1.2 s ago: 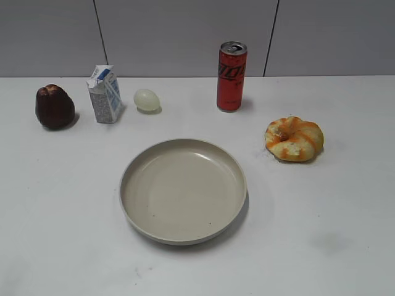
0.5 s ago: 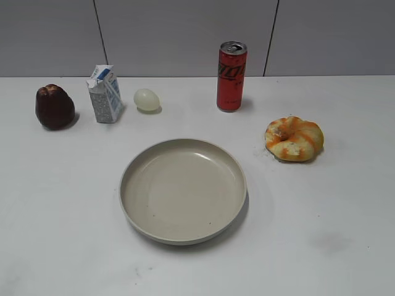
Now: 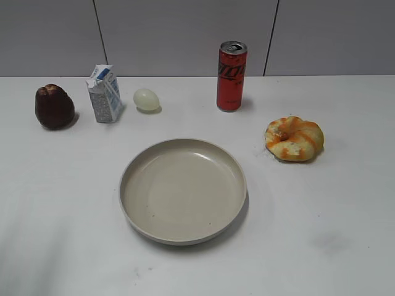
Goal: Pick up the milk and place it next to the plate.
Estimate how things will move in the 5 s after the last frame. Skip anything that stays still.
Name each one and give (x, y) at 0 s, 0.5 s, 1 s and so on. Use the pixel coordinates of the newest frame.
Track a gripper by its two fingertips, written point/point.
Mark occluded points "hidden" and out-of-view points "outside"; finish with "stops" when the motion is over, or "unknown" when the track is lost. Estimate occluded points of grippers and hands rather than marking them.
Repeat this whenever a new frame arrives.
blue and white milk carton: (105, 94) (105, 94) (105, 94) (105, 94) (95, 86) (65, 79) (71, 135) (78, 191) (78, 198) stops
robot's left gripper: outside (15, 18)/(51, 24) (86, 45)/(114, 51) (101, 90)/(125, 96) (102, 95)/(116, 97) (45, 57)/(64, 59) (55, 170)/(75, 170) (67, 193)/(96, 194) outside/(24, 92) outside outside

